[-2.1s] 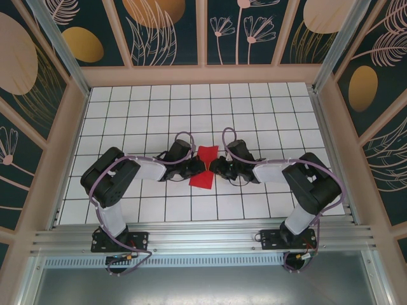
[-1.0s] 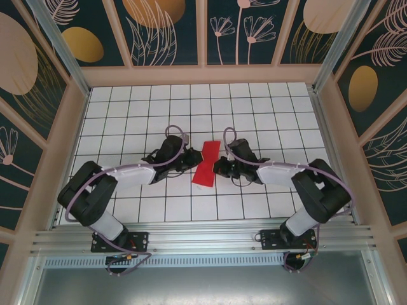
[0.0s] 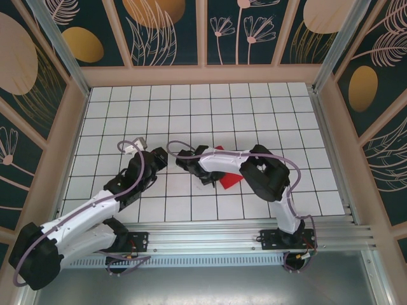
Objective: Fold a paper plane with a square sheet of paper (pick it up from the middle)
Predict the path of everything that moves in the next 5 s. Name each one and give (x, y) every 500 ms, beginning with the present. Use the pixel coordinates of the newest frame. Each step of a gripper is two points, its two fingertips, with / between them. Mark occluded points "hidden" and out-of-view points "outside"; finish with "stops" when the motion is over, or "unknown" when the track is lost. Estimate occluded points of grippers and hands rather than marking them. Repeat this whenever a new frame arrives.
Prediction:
red paper sheet: (225, 167) (220, 167) (219, 167) (216, 168) (215, 171) stops
robot's left gripper: (161, 152)/(163, 150) (161, 155)/(164, 152) (192, 159)/(194, 158) (199, 161)/(200, 160) (203, 164)/(203, 164) (211, 176)/(211, 176) (211, 188)/(211, 188) (209, 189)/(209, 189) (215, 168)/(216, 168) (211, 169)/(212, 169) (210, 172)/(211, 171)
robot's right gripper: (219, 174)/(220, 174) (200, 174)/(212, 173) (216, 170)/(217, 170) (213, 176)/(214, 177) (212, 173)/(213, 174) (217, 169)/(218, 170) (214, 174)/(214, 174) (214, 173)/(215, 173) (225, 170)/(231, 173) (224, 178)/(230, 181) (224, 178)/(230, 181)

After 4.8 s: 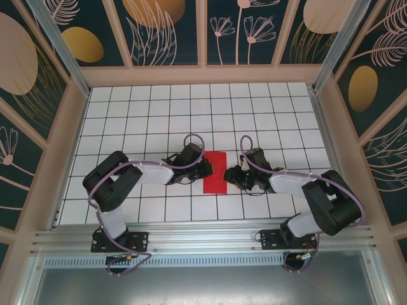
robot's left gripper: (210, 170)/(211, 170) (211, 172)/(211, 171) (211, 172)/(211, 172) (211, 172)/(211, 172) (211, 172)/(212, 172) (211, 172)/(212, 172) (211, 172)/(212, 171) (206, 167)/(213, 169) (215, 185)/(225, 192) (217, 184)/(226, 192) (220, 184)/(220, 184)
robot's right gripper: (224, 178)/(230, 181) (224, 178)/(229, 181) (224, 176)/(228, 178) (225, 173)/(228, 175) (226, 171)/(228, 173) (225, 173)/(228, 175) (224, 174)/(225, 175) stops

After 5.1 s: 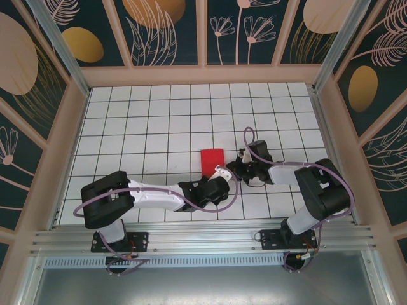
robot's left gripper: (220, 183)/(220, 183) (217, 184)/(217, 184) (218, 184)/(218, 184) (217, 181)/(217, 181) (214, 180)/(214, 180) stops
robot's right gripper: (223, 172)/(224, 173) (225, 162)/(229, 165) (217, 156)/(218, 157) (216, 162)/(218, 162) stops

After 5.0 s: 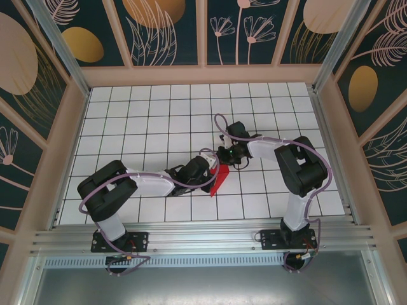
robot's right gripper: (216, 162)/(218, 162) (216, 162)/(218, 162) (216, 162)/(218, 162) (226, 155)/(227, 155) (222, 172)/(223, 172) (222, 175)/(223, 175) (225, 171)/(226, 171) (226, 173)/(227, 173) (223, 180)/(224, 181) (219, 180)/(220, 180) (219, 184)/(220, 185)

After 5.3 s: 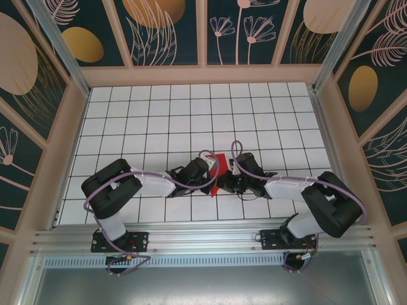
robot's right gripper: (216, 184)/(217, 184) (217, 187)/(218, 188) (216, 192)/(217, 192) (215, 192)/(216, 192) (214, 193)/(215, 194) (212, 195)/(213, 195) (211, 195)/(212, 196) (211, 194)/(212, 195) (227, 175)/(228, 176) (224, 173)/(225, 174) (227, 171)/(229, 172)

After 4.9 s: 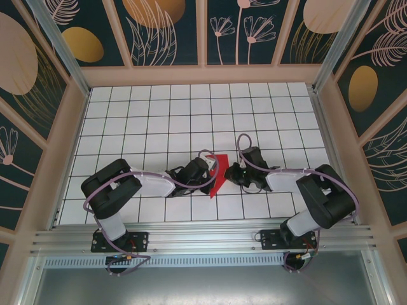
robot's left gripper: (213, 181)/(213, 181) (213, 181)/(213, 181) (213, 181)/(213, 181) (210, 174)/(217, 176) (219, 175)/(220, 176) (215, 181)/(215, 181) (216, 182)/(216, 182) (215, 175)/(215, 175) (212, 179)/(212, 179) stops
robot's right gripper: (225, 175)/(227, 176) (227, 172)/(229, 172) (228, 169)/(229, 170) (224, 174)/(225, 174) (224, 174)/(225, 174) (224, 173)/(225, 174) (218, 169)/(219, 169) (220, 174)/(221, 174) (220, 174)/(221, 174) (216, 172)/(217, 172) (218, 180)/(219, 180)

